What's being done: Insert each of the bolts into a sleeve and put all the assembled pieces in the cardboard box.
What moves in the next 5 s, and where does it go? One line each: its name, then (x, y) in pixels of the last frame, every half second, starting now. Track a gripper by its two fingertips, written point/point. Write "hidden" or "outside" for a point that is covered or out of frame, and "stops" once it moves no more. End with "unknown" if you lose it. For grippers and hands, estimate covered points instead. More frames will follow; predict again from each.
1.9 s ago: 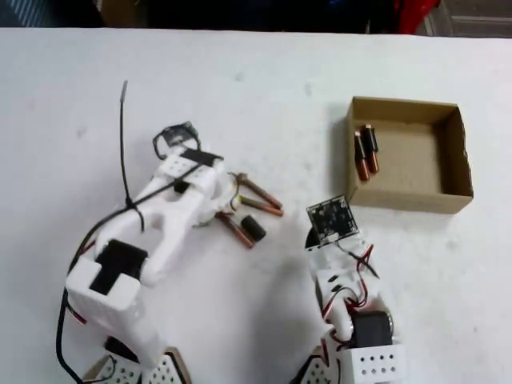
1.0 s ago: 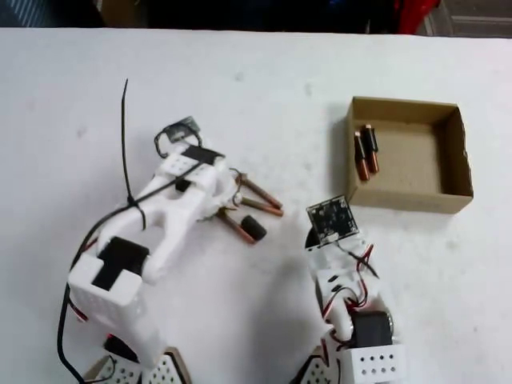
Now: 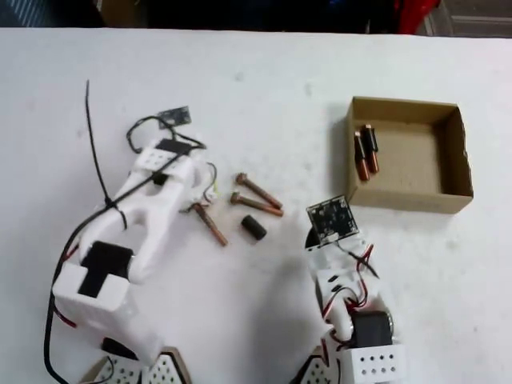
copper bolt: (210, 225) (181, 222) (177, 224) (179, 224) (179, 223) (180, 221) (180, 219) (177, 215) (167, 208) (171, 195) (183, 168)
black sleeve: hidden hidden hidden hidden hidden hidden hidden hidden (290, 220) (278, 214) (270, 204)
left gripper: (197, 203)/(210, 199) (166, 201)/(180, 201) (161, 204)/(180, 207) (161, 209)/(184, 210) (166, 211)/(187, 209) (170, 207)/(187, 206) (173, 203)/(187, 204) (171, 198)/(183, 199) (162, 191)/(174, 192) (166, 181)/(179, 183) (177, 158)/(191, 159)
right gripper: (314, 227)/(326, 223) (314, 227)/(326, 223) (314, 227)/(326, 223) (314, 227)/(326, 223) (313, 227)/(325, 223) (313, 228)/(325, 224) (313, 228)/(325, 224) (305, 225)/(318, 220) (286, 218)/(300, 212) (266, 209)/(282, 201) (258, 198)/(274, 189)

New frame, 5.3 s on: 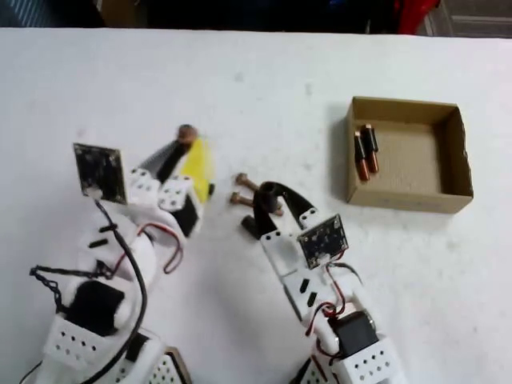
copper bolt: (190, 148) (231, 152) (251, 162) (254, 167) (247, 162) (245, 161) (246, 162) (249, 168) (254, 179) (257, 187) (258, 189)
left gripper: (182, 138)/(198, 138) (223, 141)/(241, 142) (242, 151)/(261, 151) (245, 155)/(265, 156) (238, 150)/(258, 150) (236, 149)/(256, 149) (237, 150)/(256, 150) (239, 156)/(258, 155) (243, 167)/(262, 167) (246, 175)/(264, 175) (246, 177)/(265, 178)

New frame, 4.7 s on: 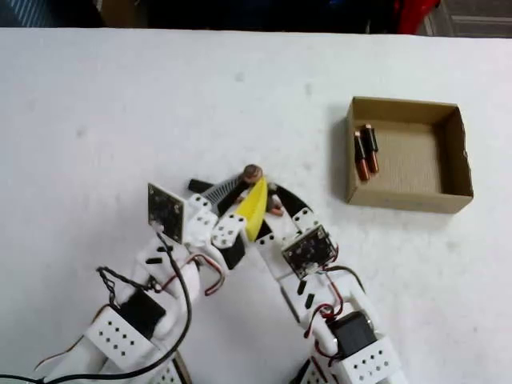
copper bolt: (258, 188) (258, 190) (259, 190) (262, 194) (268, 203) (272, 201) (291, 196) (324, 191) (358, 186) hidden hidden
black sleeve: (265, 198) (265, 198) (265, 198) (265, 198) (268, 199) (272, 198) (290, 194) (324, 191) (358, 189) hidden hidden
left gripper: (246, 176)/(265, 177) (246, 178)/(265, 178) (247, 178)/(265, 179) (248, 178)/(269, 182) (246, 172)/(275, 182) (226, 158)/(257, 165) (199, 151)/(230, 155) (176, 173)/(194, 176) (153, 196)/(158, 197) (150, 206)/(156, 207) (152, 210)/(158, 210)
right gripper: (254, 191)/(270, 182) (254, 192)/(270, 183) (254, 192)/(270, 183) (254, 192)/(271, 183) (257, 192)/(274, 183) (260, 191)/(277, 182) (278, 187)/(297, 179) (312, 182)/(332, 176) (346, 177)/(367, 174) (357, 162)/(376, 160) (378, 145)/(396, 143)

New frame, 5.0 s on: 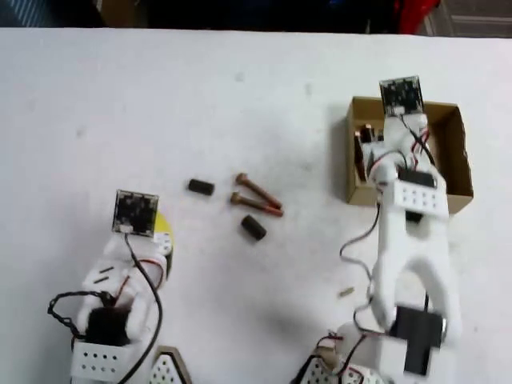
right gripper: (378, 145)/(396, 143) (378, 144)/(397, 143) (378, 144)/(397, 143) (373, 142)/(393, 140) (360, 136)/(382, 132) (330, 142)/(352, 135) (302, 161)/(322, 151) (288, 178)/(308, 167) (274, 213)/(292, 200) (259, 232)/(276, 218) (250, 228)/(267, 215)

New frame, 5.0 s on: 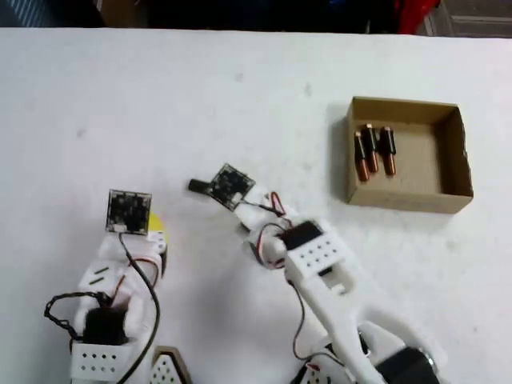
black sleeve: (254, 228) hidden hidden hidden hidden hidden hidden hidden hidden hidden (321, 219)
left gripper: (145, 210)/(150, 211) (142, 210)/(148, 211) (142, 210)/(148, 211) (142, 210)/(148, 211) (142, 210)/(148, 211) (142, 210)/(148, 211) (142, 210)/(148, 211) (142, 210)/(148, 211) (142, 210)/(148, 211) (144, 212)/(150, 213) (146, 220)/(151, 222)
right gripper: (250, 228)/(267, 215) (245, 233)/(263, 220) (245, 232)/(263, 221) (246, 233)/(262, 222) (249, 233)/(261, 222) (255, 228)/(268, 218) (262, 224)/(274, 214) (288, 231)/(302, 220) (300, 235)/(313, 224) (292, 230)/(306, 222) (312, 217)/(327, 211)

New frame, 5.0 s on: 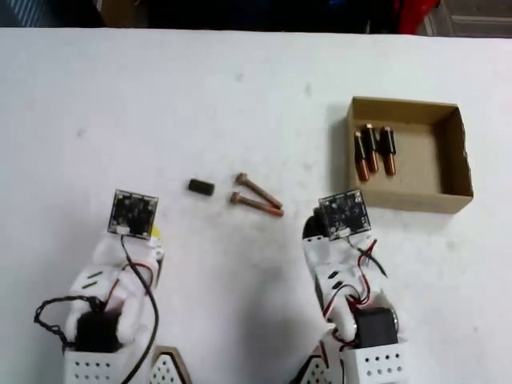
left gripper: (146, 220)/(151, 222) (138, 219)/(145, 221) (160, 207)/(167, 209) (190, 193)/(199, 196) (222, 180)/(233, 184) (234, 183)/(258, 184) (235, 186)/(264, 179) (234, 183)/(265, 176) (233, 176)/(267, 170) (234, 177)/(269, 170) (239, 180)/(277, 173)

